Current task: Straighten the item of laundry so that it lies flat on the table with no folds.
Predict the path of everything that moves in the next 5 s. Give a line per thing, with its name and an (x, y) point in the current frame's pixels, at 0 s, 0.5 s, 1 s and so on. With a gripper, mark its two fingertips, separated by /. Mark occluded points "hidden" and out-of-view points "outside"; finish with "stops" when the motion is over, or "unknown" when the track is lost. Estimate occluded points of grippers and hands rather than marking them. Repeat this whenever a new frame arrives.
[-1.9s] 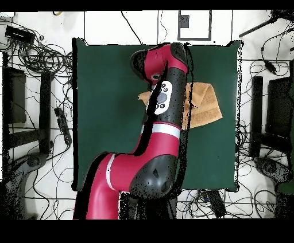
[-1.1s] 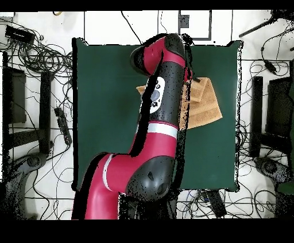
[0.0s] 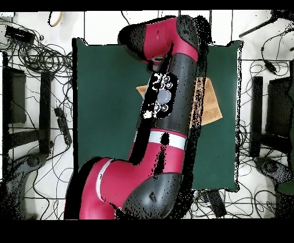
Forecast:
gripper: (182, 73)/(192, 72) (169, 76)/(179, 75) (166, 79)/(175, 79) (163, 83)/(172, 83) (161, 89)/(169, 89) (159, 94)/(168, 95) (159, 99)/(167, 99) (165, 99)/(173, 99) (177, 96)/(185, 95) (172, 94)/(180, 93) (162, 93)/(170, 94)

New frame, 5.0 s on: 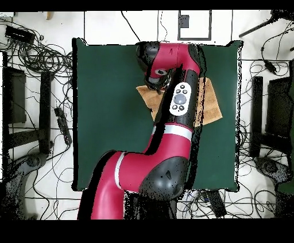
orange towel: (182, 104) (182, 104) (182, 104) (182, 103) (182, 103) (182, 103) (182, 103) (183, 101) (185, 97) (186, 94) (187, 93)
gripper: (162, 93)/(170, 94) (162, 92)/(170, 93) (163, 94)/(172, 95) (163, 93)/(171, 94) (164, 92)/(172, 92) (164, 91)/(172, 91) (164, 91)/(172, 90) (167, 87)/(174, 85) (172, 74)/(180, 72) (176, 70)/(183, 67) (184, 63)/(191, 60)

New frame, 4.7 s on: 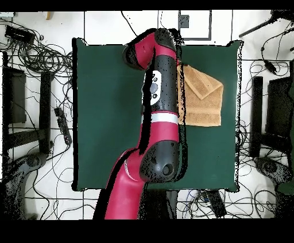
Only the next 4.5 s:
orange towel: (186, 94) (187, 93) (187, 92) (188, 91) (189, 90) (191, 91) stops
gripper: (180, 66)/(187, 63) (185, 61)/(192, 58) (188, 62)/(195, 59) (192, 58)/(198, 54) (200, 55)/(207, 50) (209, 58)/(216, 53) (214, 59)/(222, 53) (221, 60)/(228, 53) (221, 61)/(229, 53) (210, 67)/(218, 61)

